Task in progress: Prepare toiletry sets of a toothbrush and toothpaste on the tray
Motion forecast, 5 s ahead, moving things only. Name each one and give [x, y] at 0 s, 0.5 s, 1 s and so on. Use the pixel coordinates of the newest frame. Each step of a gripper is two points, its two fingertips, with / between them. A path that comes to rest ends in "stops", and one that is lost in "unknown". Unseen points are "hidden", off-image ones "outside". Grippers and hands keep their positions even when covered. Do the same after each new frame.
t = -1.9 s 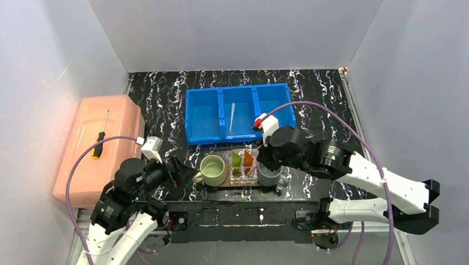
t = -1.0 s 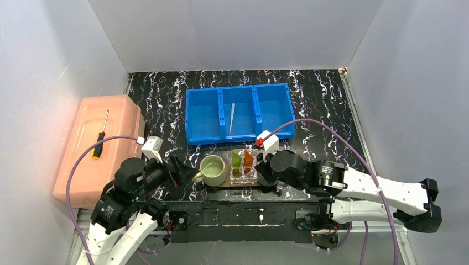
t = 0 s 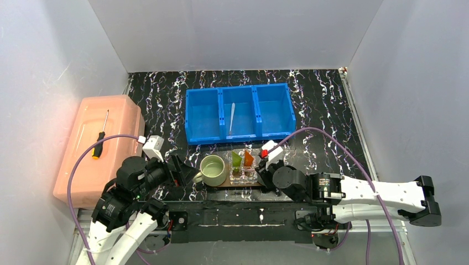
robot's right gripper: [256, 168]/[258, 166] [256, 169]/[258, 168] [255, 171]/[258, 169] [256, 171]/[260, 168] [249, 159]/[258, 153] [241, 132]/[251, 126] [236, 119]/[246, 115] [236, 118]/[248, 115] [231, 118]/[242, 116] [229, 119]/[241, 117] [230, 119]/[238, 117]

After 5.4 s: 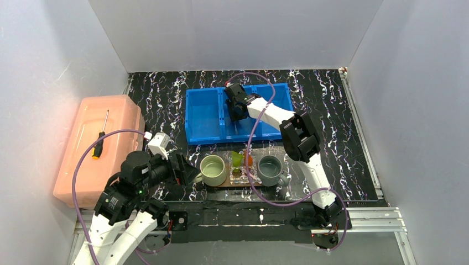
pale blue toothbrush: [234, 119] [236, 118] [236, 110] [236, 104] [237, 104] [223, 116] [208, 124] [199, 126] [197, 128] [198, 131] [201, 133]
robot's left gripper: [183, 165]/[200, 170] [183, 165]/[200, 170] [183, 165]/[200, 170] [183, 165]/[200, 170] [188, 164]/[204, 169] [200, 159]/[210, 163] [207, 158]/[211, 161] [208, 156]/[209, 160] [206, 157]/[206, 159] stops
robot's right gripper: [233, 119]/[238, 118] [236, 119]/[237, 118] [237, 116]/[238, 116] [236, 103]/[237, 102] [237, 97]/[238, 97] [236, 106]/[237, 106] [218, 122]/[218, 122] [203, 129]/[203, 129] [199, 129]/[199, 129] [199, 132]/[199, 132] [202, 133]/[202, 133]

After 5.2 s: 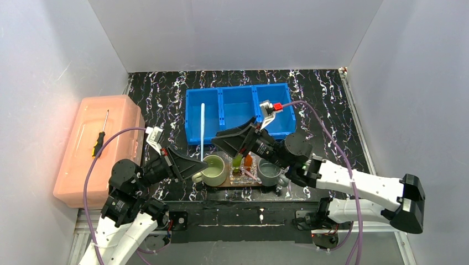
pale blue toothbrush: [202, 134] [210, 147] [215, 160] [216, 172] [218, 171] [217, 173] [217, 173] [220, 173] [222, 168] [222, 160] [225, 155]
robot's left gripper: [207, 164]/[207, 164] [208, 176]/[208, 177] [207, 190]/[207, 190] [205, 199]/[205, 199] [204, 200]/[204, 200] [205, 199]/[205, 199] [205, 199]/[205, 199] [205, 188]/[207, 195] [206, 178]/[209, 184] [204, 170]/[207, 175] [206, 163]/[207, 164]
robot's right gripper: [212, 139]/[217, 133] [222, 135]/[234, 124] [227, 149]/[235, 135] [227, 155]/[229, 146] [227, 160]/[228, 154] [226, 159]/[225, 155] [225, 159]/[225, 158] [229, 160]/[229, 158] [238, 154]/[238, 152] [246, 149]/[245, 148] [251, 146]/[250, 145]

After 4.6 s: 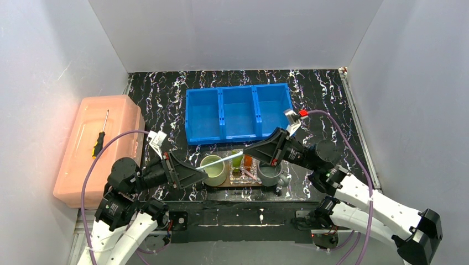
pale blue toothbrush: [222, 160] [225, 155] [226, 152] [228, 152] [229, 152] [229, 152] [228, 154] [226, 160] [222, 169] [218, 174] [219, 173]
robot's left gripper: [205, 171]/[207, 176] [205, 164]/[207, 165] [205, 158]/[205, 159] [205, 156]/[205, 156] [206, 154]/[206, 154] [207, 155]/[207, 155] [207, 156]/[207, 156] [203, 161]/[204, 161] [200, 168]/[201, 168] [200, 169]/[201, 169] [209, 169]/[210, 169]
robot's right gripper: [244, 149]/[244, 148] [250, 147]/[250, 146] [252, 145]/[252, 144] [250, 147]/[249, 146] [250, 147]/[249, 146] [248, 147]/[248, 146] [248, 149]/[248, 147] [252, 150]/[255, 145] [258, 145]/[267, 139] [255, 149]/[265, 143] [253, 150]/[263, 144]

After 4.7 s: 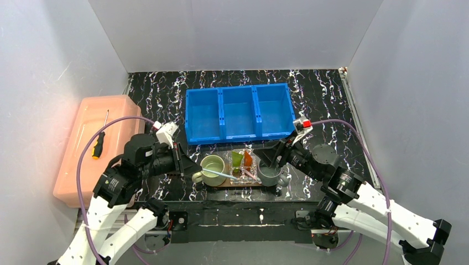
robot's left gripper: [201, 167]/[201, 167] [211, 168]/[211, 168] [217, 166]/[217, 166] [222, 168]/[223, 169] [229, 166]/[230, 167] [234, 168]/[235, 168] [239, 171]/[239, 172] [241, 175]/[242, 175] [240, 175]/[242, 176] [240, 175]/[242, 176] [237, 172]/[244, 177]

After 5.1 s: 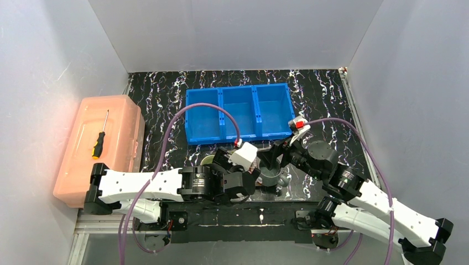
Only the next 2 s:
robot's left gripper: [227, 163]/[247, 177] [210, 147]/[232, 158] [189, 134]/[213, 141] [177, 135]/[201, 138] [169, 139]/[193, 142]
robot's right gripper: [256, 152]/[271, 143] [258, 140]/[279, 130] [272, 121]/[295, 116] [296, 106]/[317, 109] [300, 109]/[322, 111]

